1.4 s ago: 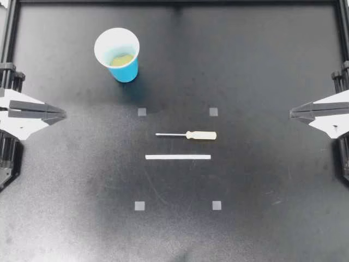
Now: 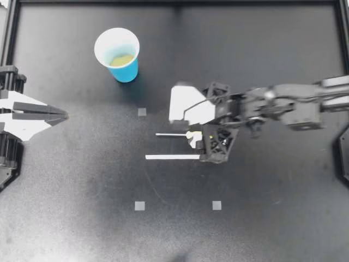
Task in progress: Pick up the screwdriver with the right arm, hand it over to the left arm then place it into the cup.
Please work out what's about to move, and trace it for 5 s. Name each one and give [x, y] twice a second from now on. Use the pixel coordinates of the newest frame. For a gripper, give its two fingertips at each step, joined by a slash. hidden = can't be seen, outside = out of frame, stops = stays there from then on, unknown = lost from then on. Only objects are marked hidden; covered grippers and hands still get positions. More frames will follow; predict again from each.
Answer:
yellow-handled screwdriver: [189, 135] [189, 135] [188, 134] [184, 132] [173, 129] [162, 127] [154, 124] [151, 123] [144, 112] [124, 73] [109, 40]
robot's left gripper: [61, 115]/[61, 120] [61, 117]/[61, 121] [61, 117]/[61, 121] [67, 113]/[66, 123] [101, 102]/[100, 140] [137, 98]/[137, 136] [141, 99]/[141, 135] [141, 116]/[141, 118] [140, 117]/[140, 119] [108, 55]/[109, 57] [98, 28]/[99, 29]
robot's right gripper: [192, 144]/[193, 117] [192, 144]/[194, 119] [193, 139]/[193, 125] [192, 133]/[192, 128] [186, 128]/[187, 123] [168, 129]/[168, 123] [159, 129]/[159, 124] [157, 128]/[158, 122] [157, 139]/[160, 101] [190, 128]/[191, 87] [194, 128]/[194, 88]

